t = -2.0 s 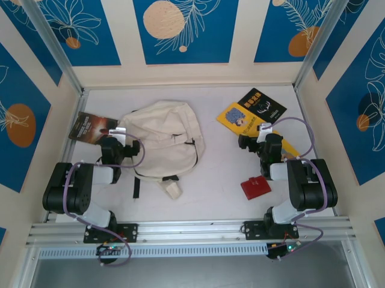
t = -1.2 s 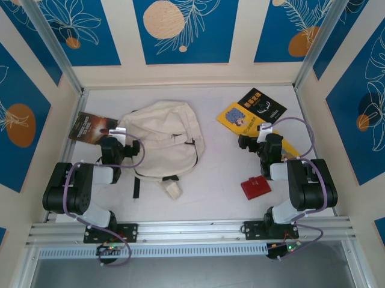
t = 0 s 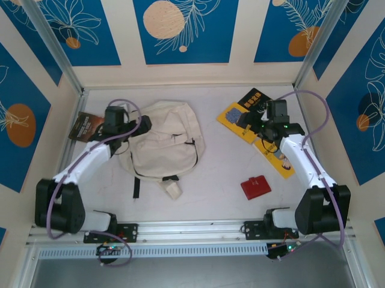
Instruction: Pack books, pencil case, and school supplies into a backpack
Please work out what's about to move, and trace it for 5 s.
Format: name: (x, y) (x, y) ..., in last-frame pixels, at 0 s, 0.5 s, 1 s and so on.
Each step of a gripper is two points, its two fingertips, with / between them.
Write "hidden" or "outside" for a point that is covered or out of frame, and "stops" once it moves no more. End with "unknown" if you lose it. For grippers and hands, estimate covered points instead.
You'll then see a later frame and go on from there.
cream canvas backpack: (162, 141) (162, 141) (176, 133) (179, 132) (178, 132) (174, 136) (175, 136) (175, 136) (175, 135) stops
robot's left gripper: (126, 124)/(145, 119) (158, 117)/(171, 112) (180, 113)/(194, 109) (180, 113)/(195, 111) (159, 150)/(170, 148) (170, 143)/(179, 141) (190, 147)/(198, 145) (191, 147)/(197, 145) (195, 144)/(200, 143) (196, 145)/(197, 144) (191, 142)/(191, 142)
robot's right gripper: (248, 120)/(266, 131) (221, 127)/(239, 135) (215, 131)/(232, 140) (214, 139)/(225, 145) (204, 148)/(211, 152) (204, 144)/(210, 148) (216, 140)/(221, 144) (214, 143)/(219, 147) (211, 149)/(214, 151) stops

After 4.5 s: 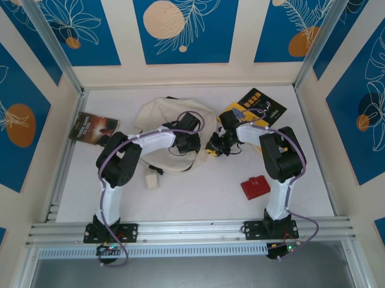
cream canvas backpack: (174, 134) (172, 134) (170, 133) (169, 133) (167, 133) (167, 133) (170, 133) (177, 135) (182, 136) stops
robot's left gripper: (196, 145)/(196, 144) (191, 142)/(191, 142) (182, 149)/(182, 149) (181, 150)/(181, 150) (172, 151)/(173, 151) (152, 156)/(152, 156) (156, 154)/(156, 154) (193, 152)/(193, 152) (197, 152)/(197, 152) (185, 152)/(185, 152) (155, 153)/(155, 153)
robot's right gripper: (210, 150)/(213, 152) (210, 151)/(211, 152) (208, 150)/(210, 151) (198, 139)/(204, 143) (196, 144)/(202, 148) (199, 143)/(205, 147) (204, 139)/(212, 145) (208, 149)/(218, 160) (206, 149)/(212, 160) (210, 156)/(212, 159) (219, 153)/(221, 156)

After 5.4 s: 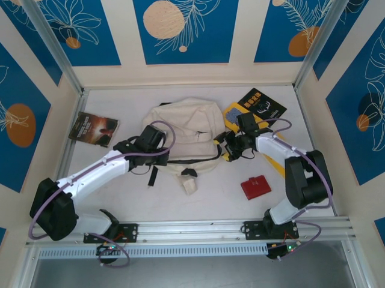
cream canvas backpack: (183, 136) (186, 139) (186, 139) (188, 139) (189, 140) stops
robot's left gripper: (164, 153)/(164, 153) (185, 152)/(185, 152) (175, 151)/(175, 151) (156, 151)/(157, 151) (164, 150)/(164, 150) (170, 154)/(170, 154) (169, 160)/(169, 160) (172, 153)/(172, 153) (174, 152)/(175, 152) (173, 149)/(173, 149) (167, 149)/(167, 149)
robot's right gripper: (219, 142)/(226, 154) (210, 148)/(218, 165) (212, 159)/(214, 162) (215, 160)/(216, 161) (216, 152)/(223, 161) (192, 147)/(202, 151) (192, 167)/(200, 170) (182, 169)/(190, 168) (187, 170)/(191, 169) (194, 168)/(195, 168) (194, 168)/(196, 168)

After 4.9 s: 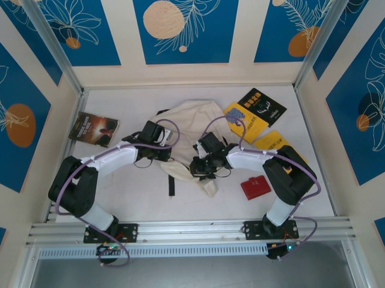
cream canvas backpack: (191, 140) (191, 140) (188, 137) (186, 137) (185, 137) stops
robot's left gripper: (167, 150)/(167, 150) (163, 149)/(163, 149) (155, 144)/(157, 144) (143, 149)/(153, 146) (155, 160)/(162, 157) (157, 162)/(157, 162) (155, 164)/(155, 164) (151, 165)/(151, 165) (145, 164)/(148, 162) (139, 150)/(151, 146) (158, 147)/(171, 144)
robot's right gripper: (194, 168)/(196, 168) (196, 166)/(197, 166) (190, 165)/(192, 165) (182, 167)/(183, 167) (181, 165)/(182, 166) (185, 164)/(186, 164) (189, 162)/(190, 163) (193, 157)/(194, 157) (183, 152)/(187, 153) (192, 136)/(203, 139) (238, 134)/(249, 141)

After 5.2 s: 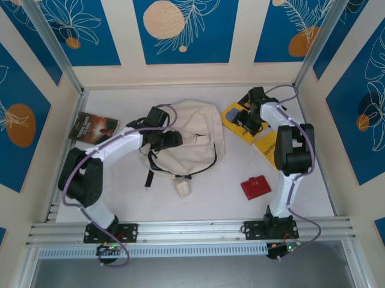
cream canvas backpack: (182, 139) (182, 139) (173, 140) (163, 140) (155, 140) (154, 140) stops
yellow book with blue illustration: (244, 122) (244, 122) (238, 127) (231, 132) (225, 137) (216, 147) (208, 157) (208, 157) (209, 157) (208, 156) (211, 151)
robot's left gripper: (166, 143)/(179, 140) (180, 129)/(190, 128) (159, 131)/(170, 129) (155, 124)/(168, 121) (170, 128)/(186, 124) (186, 139)/(197, 137) (192, 144)/(200, 143) (199, 146)/(205, 146) stops
robot's right gripper: (240, 124)/(251, 131) (241, 121)/(252, 128) (224, 130)/(233, 137) (228, 130)/(238, 137) (236, 126)/(247, 131) (228, 140)/(235, 142) (224, 154)/(231, 157) (224, 154)/(231, 158) (223, 156)/(230, 159) (224, 154)/(227, 156) (227, 152)/(227, 152)

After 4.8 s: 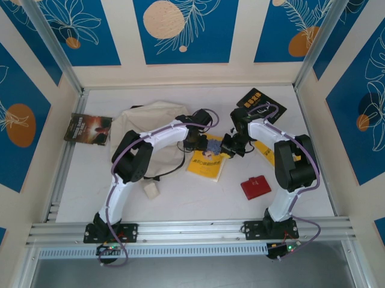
yellow book with blue illustration: (208, 156) (215, 145) (210, 136) (205, 128) (202, 123) (190, 117) (178, 111) (170, 109) (167, 111) (178, 120) (197, 133)
robot's left gripper: (198, 147)/(203, 147) (193, 137)/(206, 136) (177, 130)/(193, 125) (187, 124)/(197, 117) (189, 118)/(193, 115) (181, 115)/(182, 114) (164, 104)/(165, 103) (156, 102)/(157, 100) (151, 105)/(152, 103) (149, 111)/(150, 108) (139, 131)/(155, 123)
robot's right gripper: (226, 155)/(227, 155) (228, 138)/(228, 139) (221, 125)/(221, 125) (218, 117)/(218, 117) (219, 115)/(219, 115) (220, 112)/(226, 123) (202, 125)/(205, 143) (189, 115)/(187, 135) (186, 114)/(184, 126) (186, 117)/(185, 120) (206, 127)/(206, 129)

